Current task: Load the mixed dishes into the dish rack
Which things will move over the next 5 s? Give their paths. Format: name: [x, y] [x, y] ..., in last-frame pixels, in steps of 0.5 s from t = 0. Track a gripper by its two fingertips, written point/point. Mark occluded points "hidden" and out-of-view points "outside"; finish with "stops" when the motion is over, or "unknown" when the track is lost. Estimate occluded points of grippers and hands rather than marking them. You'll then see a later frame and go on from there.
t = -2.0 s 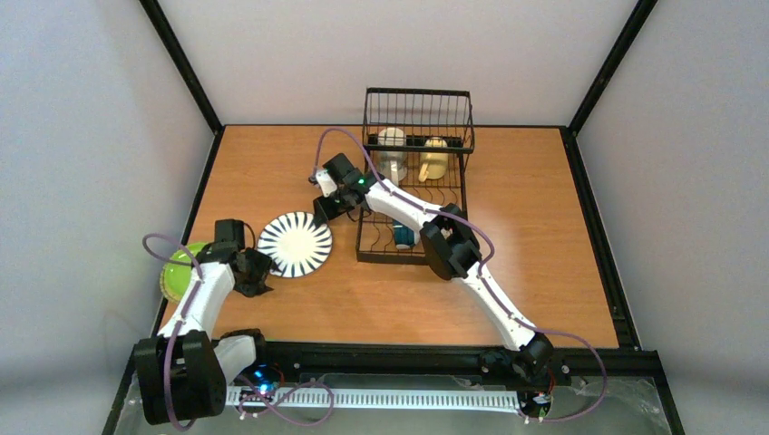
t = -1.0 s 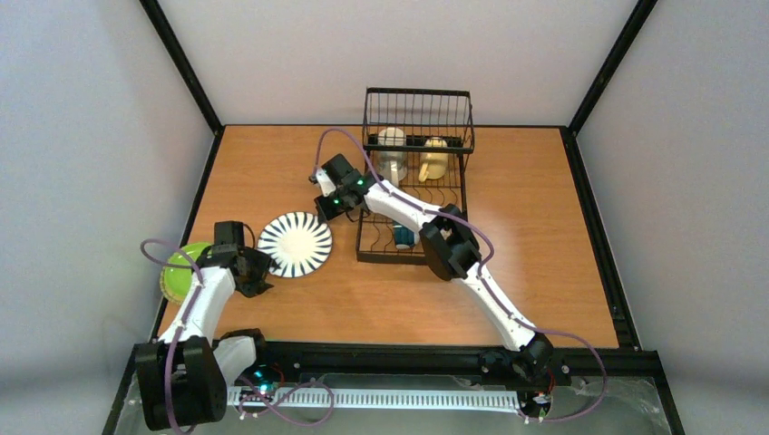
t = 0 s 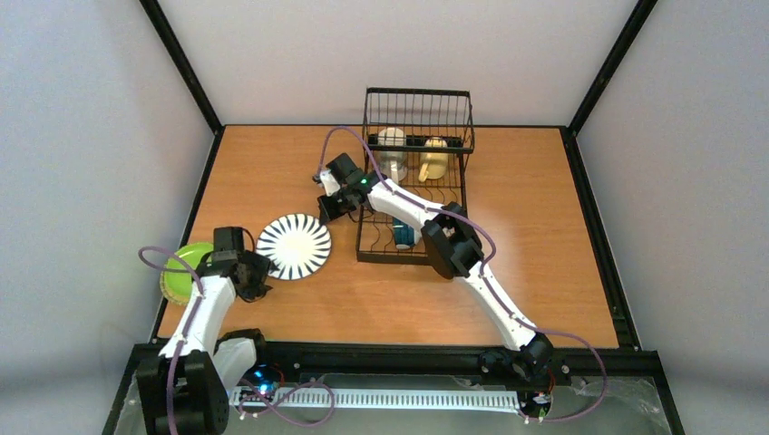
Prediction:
white plate with blue stripes: [293, 246] [293, 251] [294, 252] [294, 252] [294, 253] [294, 254] [290, 255] [288, 254] [285, 254] [284, 250] [278, 237]
left gripper: [275, 266]/[273, 287] [278, 268]/[274, 288] [280, 267]/[275, 287] [282, 267]/[276, 285] [283, 266]/[277, 285] [284, 264]/[277, 285] [283, 262]/[276, 283] [282, 261]/[275, 279] [281, 261]/[274, 275] [280, 258]/[275, 266] [274, 246]/[270, 251]
right gripper: [320, 224]/[324, 224] [320, 228]/[324, 227] [321, 229]/[326, 229] [322, 231]/[327, 230] [322, 232]/[327, 232] [322, 234]/[327, 234] [321, 238]/[325, 238] [319, 240]/[324, 240] [318, 242]/[322, 242] [312, 239]/[317, 241] [304, 224]/[309, 228]

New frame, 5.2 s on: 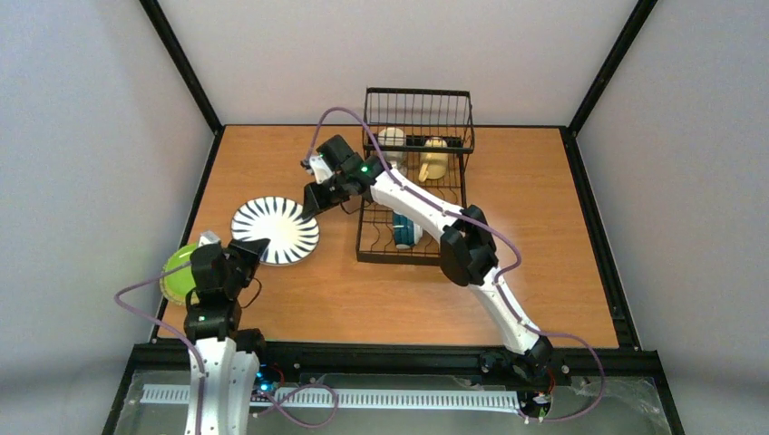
white plate with blue stripes: [274, 231] [264, 196] [252, 150] [284, 101] [298, 100] [302, 104] [313, 106] [323, 105] [327, 108] [334, 113] [353, 105]
left gripper: [270, 239]/[267, 244] [259, 206]/[256, 212] [248, 162]/[244, 168] [274, 112]/[270, 117] [287, 108]/[284, 113] [291, 111]/[287, 116] [300, 112]/[297, 117] [309, 109]/[306, 113] [307, 104]/[304, 109] [289, 93]/[287, 102] [280, 93]/[279, 104]
right gripper: [302, 215]/[306, 220] [299, 164]/[305, 169] [329, 130]/[334, 135] [353, 106]/[357, 111] [352, 106]/[356, 111] [346, 105]/[350, 111] [343, 103]/[346, 109] [348, 103]/[350, 108] [349, 105]/[352, 110] [354, 110]/[357, 114] [370, 108]/[374, 111]

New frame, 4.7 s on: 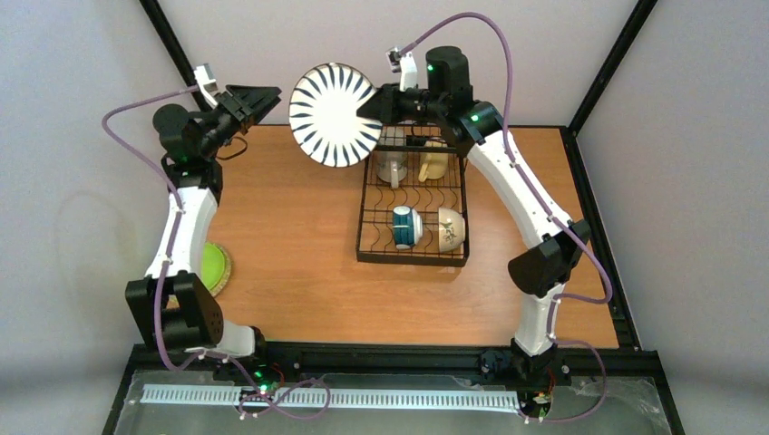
white plate with blue stripes: [336, 115] [364, 97] [392, 79] [427, 74] [446, 81] [447, 90] [448, 95] [448, 100] stops
left gripper: [281, 89]/[280, 100] [280, 96]/[278, 107] [279, 103]/[275, 114] [280, 112]/[276, 122] [281, 119]/[276, 129] [281, 124]/[276, 134] [282, 127]/[276, 137] [282, 131]/[276, 140] stops
right gripper: [356, 112]/[359, 115] [380, 105]/[384, 108] [404, 99]/[408, 101] [427, 94]/[431, 95] [442, 97]/[447, 97] [445, 104]/[450, 104] [445, 108]/[450, 108] [445, 111]/[450, 111] [443, 113]/[454, 113] [440, 110]/[459, 110] [443, 97]/[463, 97]

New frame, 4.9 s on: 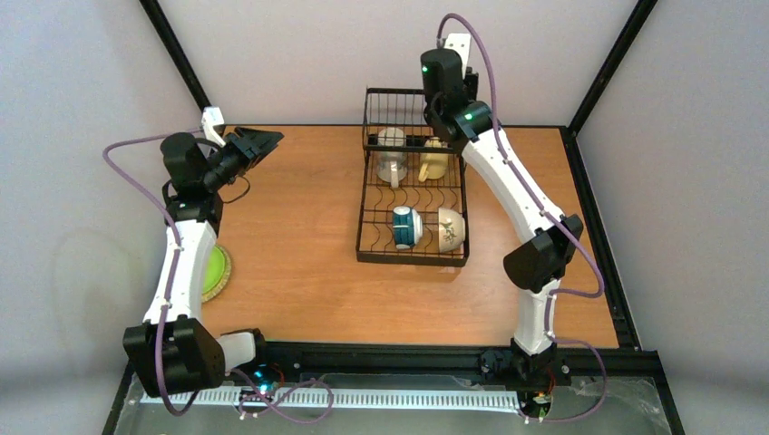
left gripper: [284, 135]/[278, 144] [281, 137]/[275, 147] [248, 155]/[242, 163] [216, 211]/[210, 222] [204, 245]/[197, 261] [192, 254]/[186, 275] [186, 267]/[178, 288] [184, 273]/[177, 292] [184, 278]/[178, 291] [184, 280]/[180, 288] [184, 279]/[181, 285]
right gripper: [442, 100]/[461, 100] [448, 84]/[467, 84] [428, 71]/[441, 72] [380, 95]/[389, 102] [348, 126]/[358, 136] [344, 145]/[353, 156] [342, 153]/[353, 163] stops

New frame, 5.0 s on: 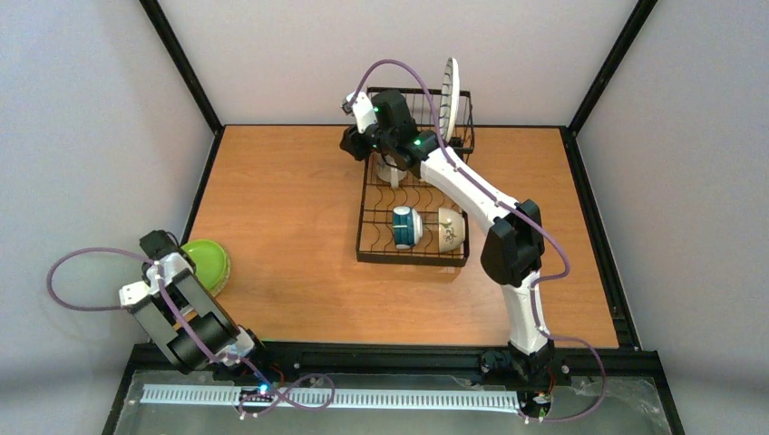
green plate: [196, 267] [198, 262] [207, 248] [217, 233] [227, 220] [244, 209] [264, 202] [274, 203] [274, 207] [271, 212] [268, 216]
woven straw plate: [196, 272] [198, 268] [206, 255] [215, 241] [226, 228] [243, 216] [263, 208] [273, 209] [273, 212] [271, 217] [269, 220]
left gripper: [184, 279]/[181, 285] [185, 274]/[182, 280] [195, 260]/[192, 266] [205, 245]/[203, 251] [216, 233]/[213, 239] [231, 224]/[229, 230] [248, 219]/[245, 225] [258, 220]/[255, 226] [259, 224]/[256, 231] [259, 229]/[255, 237] [258, 233]/[255, 242]
right gripper: [346, 151]/[357, 161] [346, 150]/[357, 160] [346, 150]/[357, 160] [346, 150]/[357, 160] [346, 150]/[357, 160] [346, 150]/[357, 160] [343, 150]/[355, 159] [339, 148]/[351, 158] [331, 157]/[342, 167] [322, 169]/[333, 178] [315, 178]/[326, 188]

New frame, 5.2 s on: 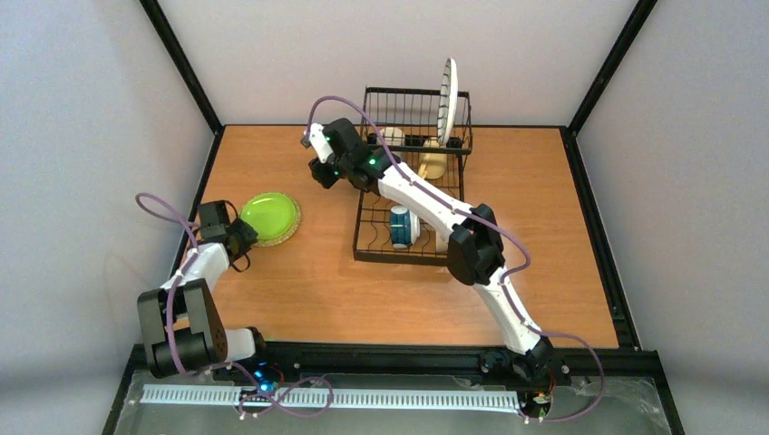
right gripper: [315, 179]/[326, 189] [310, 190]/[321, 198] stops

